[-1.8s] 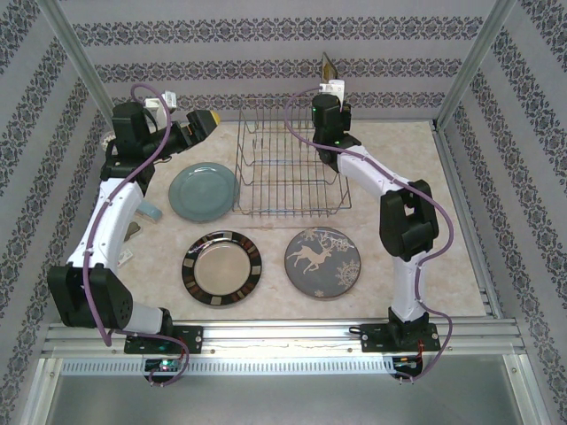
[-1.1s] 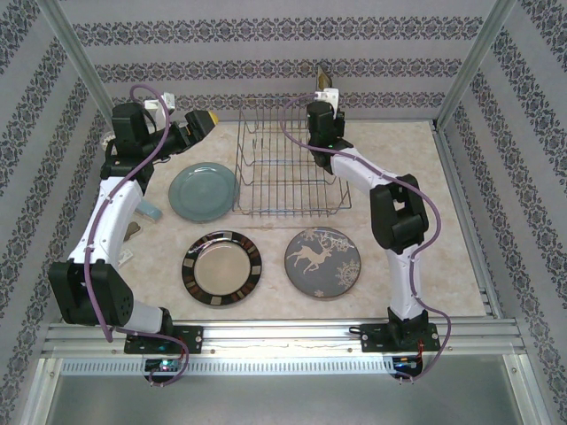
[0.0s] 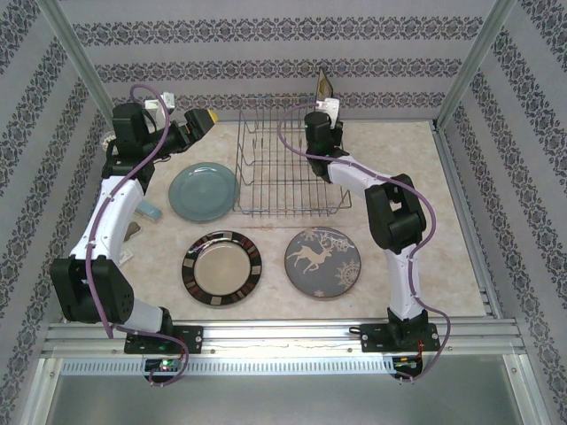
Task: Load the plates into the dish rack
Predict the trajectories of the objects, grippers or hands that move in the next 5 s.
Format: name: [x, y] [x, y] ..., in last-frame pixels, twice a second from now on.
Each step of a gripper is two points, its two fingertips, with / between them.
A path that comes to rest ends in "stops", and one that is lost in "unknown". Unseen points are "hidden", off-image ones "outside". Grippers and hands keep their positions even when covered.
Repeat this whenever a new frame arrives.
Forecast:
square floral plate: [324, 115] [325, 124] [326, 126] stops
robot's left gripper: [201, 129]/[215, 118] [201, 129]/[215, 117] [202, 128]/[215, 116] [202, 128]/[215, 116] [202, 129]/[215, 117] [202, 130]/[215, 117] [192, 137]/[211, 126] [186, 141]/[208, 129] [186, 143]/[209, 131] stops
robot's right gripper: [329, 116]/[331, 116] [329, 128]/[330, 128] [330, 131]/[332, 131] [328, 137]/[332, 138] [327, 136]/[335, 139] [327, 139]/[343, 145] [338, 129]/[368, 142] [349, 123]/[380, 133] [333, 70]/[361, 78] [325, 102]/[350, 108] [326, 114]/[343, 117]

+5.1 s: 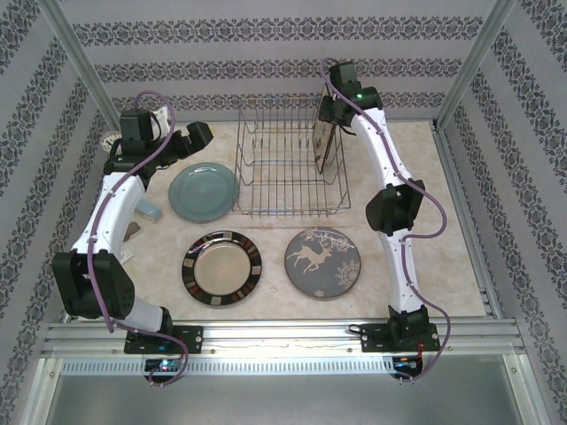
robot's right gripper: [328, 114]/[342, 117] [332, 115]/[338, 115] [333, 115]/[336, 115] [330, 116]/[333, 116] [330, 118]/[334, 118] [330, 114]/[334, 113] [330, 110]/[333, 110] [331, 104]/[334, 104] [328, 111]/[331, 111] [331, 113]/[337, 113] [336, 94]/[355, 98]

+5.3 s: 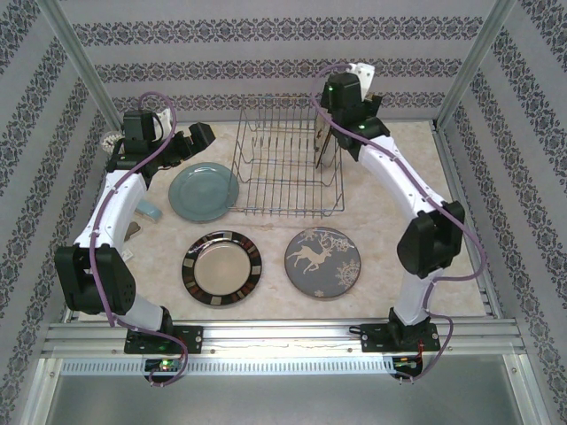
robot's left gripper: [192, 148]/[213, 135] [185, 148]/[208, 135] [184, 169]/[210, 157] [212, 217]/[235, 213] [245, 228]/[267, 227] [266, 236]/[290, 236] [276, 240]/[300, 240] [281, 246]/[306, 246] [285, 252]/[309, 252] stops
robot's right gripper: [338, 88]/[370, 97] [346, 132]/[378, 143] [347, 187]/[375, 197] [346, 233]/[370, 243] [346, 244]/[370, 257] [348, 253]/[367, 264] [346, 256]/[363, 266] [345, 254]/[359, 264] [343, 256]/[356, 265] stops

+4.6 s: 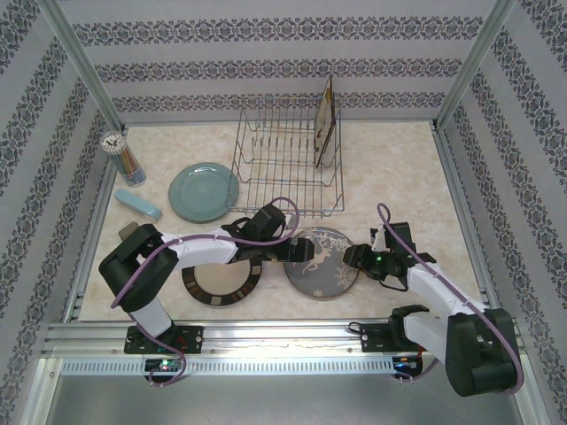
grey reindeer plate: [322, 262] [321, 261] [318, 260] [316, 257] [317, 256] [319, 255] [324, 253] [330, 251] [336, 250] [345, 245] [357, 240]
robot's right gripper: [344, 258]/[354, 265] [345, 257]/[354, 262] [342, 255]/[350, 261] [345, 252]/[348, 254] [347, 250]/[348, 250] [350, 249]/[350, 249] [353, 246]/[353, 246] [358, 246]/[358, 246] [367, 243]/[367, 243] [376, 241]/[376, 241] [389, 232]/[389, 232]

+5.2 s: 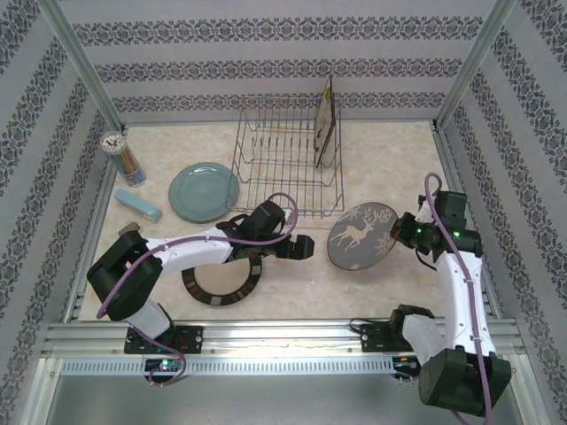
grey reindeer plate: [363, 236] [373, 226] [382, 210] [383, 195] [378, 184] [367, 175] [346, 170] [328, 159] [311, 147] [300, 135] [303, 127]
robot's left gripper: [285, 247]/[311, 250] [285, 247]/[310, 249] [286, 245]/[312, 247] [287, 236]/[312, 239] [284, 233]/[310, 234] [283, 229]/[308, 230] [276, 229]/[301, 229] [266, 224]/[291, 223] [246, 214]/[271, 210] [235, 211]/[259, 207] [233, 211]/[257, 206]
robot's right gripper: [394, 229]/[394, 229] [404, 221]/[404, 221] [416, 199]/[416, 199] [416, 184]/[417, 184] [414, 170]/[414, 170] [397, 159]/[398, 159] [371, 154]/[371, 154] [353, 140]/[353, 140] [331, 128]/[331, 128] [320, 117]/[320, 117] [320, 111]/[321, 111]

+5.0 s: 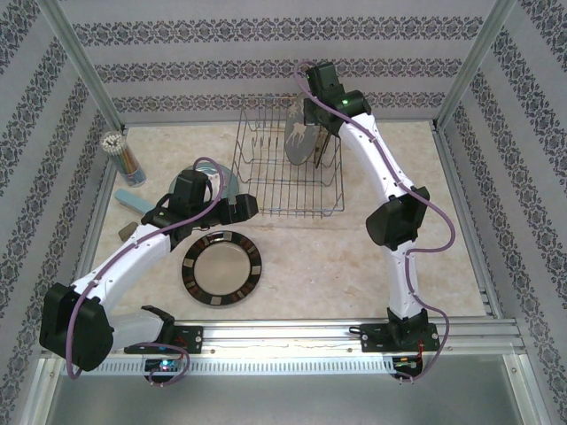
grey reindeer plate: [303, 127] [307, 121] [310, 116] [311, 113] [311, 112] [310, 112] [308, 112] [306, 113] [303, 113] [300, 116] [298, 119]
robot's right gripper: [320, 111]/[321, 111] [327, 101]/[327, 101] [326, 100]/[326, 100] [326, 98]/[327, 97] [326, 98]/[326, 98] [322, 102]/[322, 102] [321, 101]/[322, 101] [322, 101]/[322, 101] [317, 103]/[317, 103] [312, 106]/[312, 106] [309, 109]/[309, 109]

